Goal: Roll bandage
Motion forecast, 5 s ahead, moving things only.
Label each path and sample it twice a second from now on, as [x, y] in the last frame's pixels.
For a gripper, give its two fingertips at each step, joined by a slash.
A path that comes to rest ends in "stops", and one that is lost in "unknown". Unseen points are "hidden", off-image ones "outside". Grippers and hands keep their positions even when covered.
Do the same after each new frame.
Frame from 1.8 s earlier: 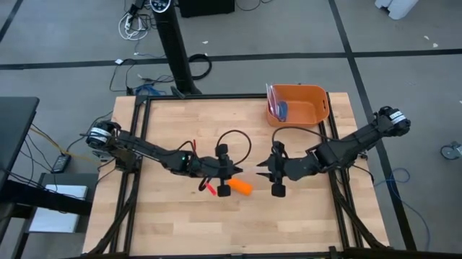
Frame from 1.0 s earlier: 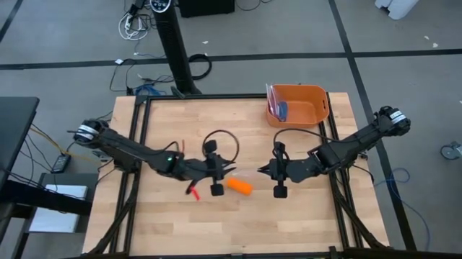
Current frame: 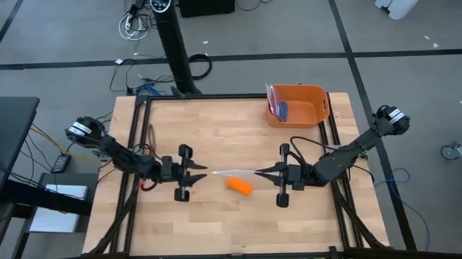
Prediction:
robot's left gripper: [207, 168]/[206, 175] [220, 169]/[221, 177] [218, 176]/[218, 181] [217, 175]/[217, 175] [217, 168]/[217, 168] [216, 159]/[216, 159] [216, 160]/[216, 160] [217, 163]/[217, 163] [218, 163]/[218, 163] stops
robot's right gripper: [254, 172]/[254, 172] [254, 172]/[254, 172] [255, 171]/[255, 171] [256, 171]/[256, 171] [255, 166]/[255, 166] [249, 164]/[249, 164] [254, 166]/[255, 160] [255, 168]/[256, 165] [248, 168]/[248, 168] [241, 169]/[241, 169] [236, 168]/[236, 168]

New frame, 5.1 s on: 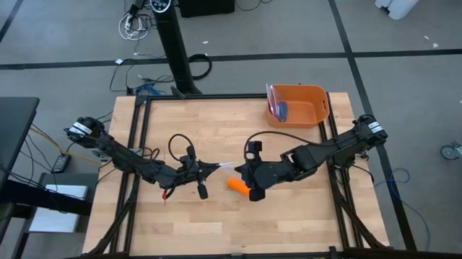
robot's left gripper: [221, 165]/[221, 165] [221, 165]/[221, 165] [221, 165]/[221, 165] [223, 166]/[223, 166] [223, 167]/[223, 167] [225, 169]/[225, 169] stops
robot's right gripper: [236, 168]/[236, 168] [239, 165]/[239, 165] [240, 163]/[240, 162] [239, 166]/[239, 162] [237, 168]/[237, 168] [232, 175]/[231, 169] [240, 174]/[240, 174] [237, 178]/[236, 173] [239, 176]/[239, 176] [242, 178]/[242, 172] [239, 173]/[239, 173]

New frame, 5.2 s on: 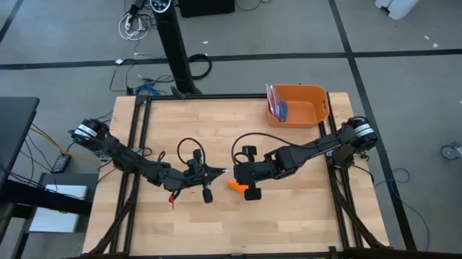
robot's left gripper: [226, 170]/[226, 170] [226, 170]/[226, 170] [226, 170]/[226, 170] [226, 170]/[226, 170] [226, 170]/[226, 170] [226, 169]/[226, 169] [227, 172]/[227, 172] [227, 171]/[227, 171] [235, 175]/[235, 175] stops
robot's right gripper: [237, 174]/[237, 174] [235, 172]/[236, 170] [235, 183]/[234, 176] [235, 171]/[235, 171] [233, 177]/[233, 171] [235, 172]/[234, 171] [238, 178]/[237, 175] [233, 178]/[233, 172] [242, 176]/[243, 169] stops

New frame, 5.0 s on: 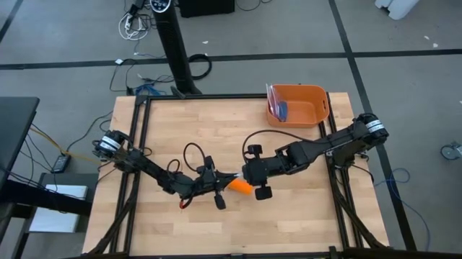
robot's left gripper: [238, 175]/[238, 175] [237, 173]/[237, 173] [229, 169]/[229, 169] [233, 166]/[233, 166] [233, 164]/[233, 164] [238, 166]/[238, 166] [237, 165]/[237, 165] [234, 167]/[234, 167] [235, 170]/[235, 170] stops
robot's right gripper: [244, 179]/[243, 172] [245, 178]/[244, 169] [246, 169]/[246, 164] [243, 167]/[242, 163] [245, 175]/[243, 171] [243, 164]/[243, 164] [238, 164]/[236, 162] [240, 166]/[239, 159] [239, 169]/[238, 165] [244, 170]/[244, 169] [242, 170]/[243, 162]

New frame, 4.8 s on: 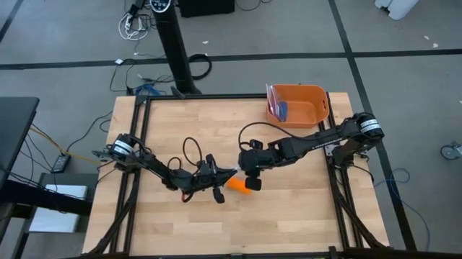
robot's left gripper: [237, 171]/[237, 171] [234, 172]/[234, 172] [229, 168]/[229, 168] [229, 170]/[229, 170] [229, 171]/[229, 171] [230, 170]/[230, 170] [237, 170]/[237, 170] [238, 172]/[238, 172] [236, 170]/[236, 170] [232, 167]/[232, 167] [226, 162]/[226, 162]
robot's right gripper: [241, 171]/[242, 166] [245, 173]/[245, 164] [257, 171]/[258, 160] [264, 165]/[266, 156] [263, 164]/[264, 158] [258, 165]/[258, 164] [243, 168]/[243, 168] [239, 168]/[239, 168] [250, 169]/[250, 169] [256, 170]/[256, 163] [260, 167]/[262, 155]

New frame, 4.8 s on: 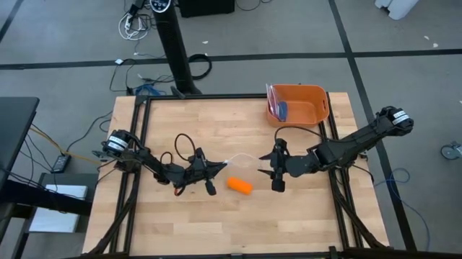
orange bandage roll: [240, 186] [240, 186] [240, 186] [240, 186] [240, 186] [238, 186] [235, 181] [237, 169] [239, 158] stops
robot's right gripper: [258, 170]/[260, 159] [255, 178]/[257, 166] [238, 185]/[241, 173] [234, 187]/[237, 175] [234, 190]/[236, 179] [231, 189]/[232, 184] [230, 179]/[230, 173] [232, 161]/[232, 156] [232, 157]/[232, 152] [235, 157]/[235, 152] [235, 161]/[234, 156]

